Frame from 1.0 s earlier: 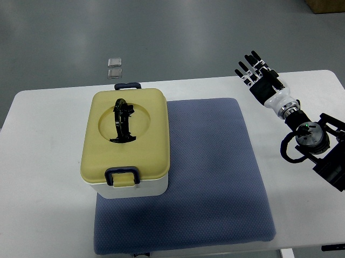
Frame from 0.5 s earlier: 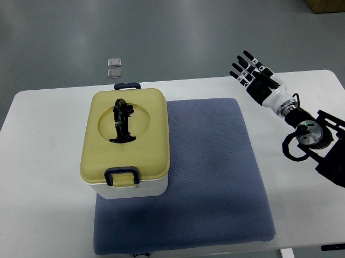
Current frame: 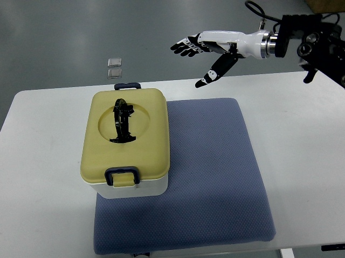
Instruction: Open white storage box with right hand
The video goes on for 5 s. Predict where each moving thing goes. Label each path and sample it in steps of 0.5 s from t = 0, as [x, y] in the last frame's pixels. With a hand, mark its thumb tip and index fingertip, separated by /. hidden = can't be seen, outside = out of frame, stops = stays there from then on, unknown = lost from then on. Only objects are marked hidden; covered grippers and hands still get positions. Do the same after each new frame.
yellow box lid with black handle: [126, 134] [126, 134] [126, 134] [126, 134] [126, 134] [125, 134] [117, 112] [199, 109] [241, 125] [220, 147] [217, 155]
white and black robot hand: [196, 86]/[174, 51] [176, 93]/[131, 70] [150, 107]/[101, 86] [141, 116]/[91, 94] [135, 123]/[90, 105] [128, 117]/[107, 116] [135, 85]/[117, 87] [213, 82]/[196, 83] [259, 106]/[243, 105] [232, 131]/[218, 129] [232, 138]/[195, 111]

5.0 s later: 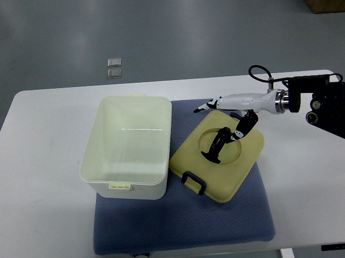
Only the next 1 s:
white and black robot hand: [232, 138]/[195, 111] [267, 61]/[243, 44] [275, 41]/[258, 23]

